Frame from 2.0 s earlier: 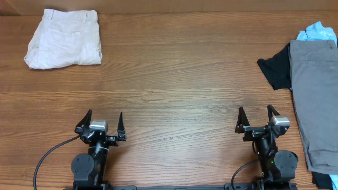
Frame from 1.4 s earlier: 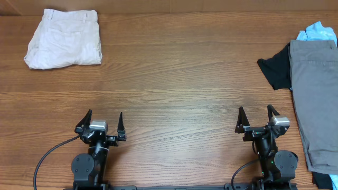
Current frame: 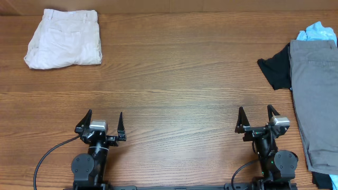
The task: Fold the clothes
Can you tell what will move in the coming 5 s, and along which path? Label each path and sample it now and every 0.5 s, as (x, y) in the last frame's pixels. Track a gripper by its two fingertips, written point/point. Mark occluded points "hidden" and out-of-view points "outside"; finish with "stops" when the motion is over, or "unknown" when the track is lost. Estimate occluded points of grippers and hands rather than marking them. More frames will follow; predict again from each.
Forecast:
robot's right gripper: (241, 108)/(269, 106) (241, 108)/(269, 106) (241, 108)/(269, 106) (225, 117)/(242, 109) (230, 117)/(246, 105) (269, 52)/(299, 62) (279, 47)/(309, 45) (284, 64)/(310, 59) (281, 62)/(304, 57) (287, 63)/(308, 59) (290, 63)/(309, 60)

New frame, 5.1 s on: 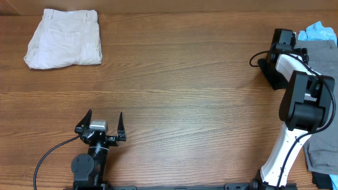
robot's right gripper: (291, 63)/(309, 60) (294, 61)/(307, 61) (298, 61)/(304, 60) (301, 61)/(304, 61) (298, 60)/(305, 60) (296, 58)/(306, 59) (291, 57)/(303, 59) (294, 58)/(303, 60) (296, 59)/(299, 60) (302, 54)/(303, 54) (305, 51)/(308, 52)

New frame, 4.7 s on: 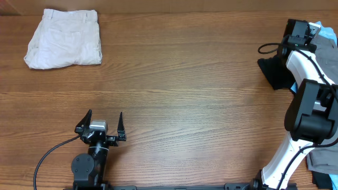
gray shorts: (321, 100) (321, 100) (320, 98) (305, 91) (273, 86) (229, 84) (208, 90) (186, 96) (173, 99) stops
robot's right gripper: (307, 52)/(307, 52) (306, 52)/(307, 52) (303, 46)/(303, 46) (280, 18)/(280, 18) (219, 24)/(219, 24) (151, 63)/(151, 63) (121, 85)/(121, 85) (109, 100)/(116, 97) (157, 75)/(170, 75) (228, 80)/(248, 89) (222, 94)/(234, 99)

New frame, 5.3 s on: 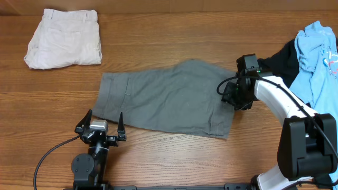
robot's right gripper: (223, 100)/(233, 104) (223, 100)/(231, 103) (223, 99)/(231, 102) (223, 96)/(230, 99) (223, 95)/(231, 98) (225, 97)/(228, 98) (230, 100)/(230, 100) (235, 100)/(235, 100) (241, 103)/(246, 105) (223, 109)/(231, 111) (217, 131)/(218, 131)

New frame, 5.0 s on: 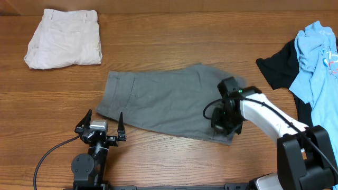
gray shorts: (178, 102) (185, 108) stops
robot's left gripper: (92, 110)/(120, 113) (92, 110)/(120, 113) (92, 111)/(120, 113) (92, 110)/(120, 113) (92, 110)/(120, 113) (109, 106)/(135, 116) (112, 97)/(137, 105) (110, 77)/(133, 79) (91, 90)/(107, 86) (103, 97)/(116, 94) (102, 99)/(117, 96)
robot's right gripper: (217, 131)/(218, 131) (232, 143)/(232, 143) (235, 114)/(243, 120) (216, 95)/(237, 110) stops

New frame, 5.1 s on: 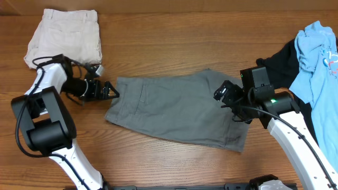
gray shorts: (185, 109) (185, 109) (185, 109) (185, 109) (185, 109) (171, 104) (152, 99) (134, 94) (135, 91) (141, 89) (147, 88)
robot's left gripper: (105, 97)/(119, 95) (108, 97)/(123, 95) (105, 97)/(119, 93) (112, 95)/(122, 89) (115, 97)/(124, 89) (125, 100)/(129, 98) (122, 100)/(122, 100) (75, 104)/(75, 104) (67, 88)/(67, 88) (93, 74)/(93, 74) (118, 68)/(118, 68)

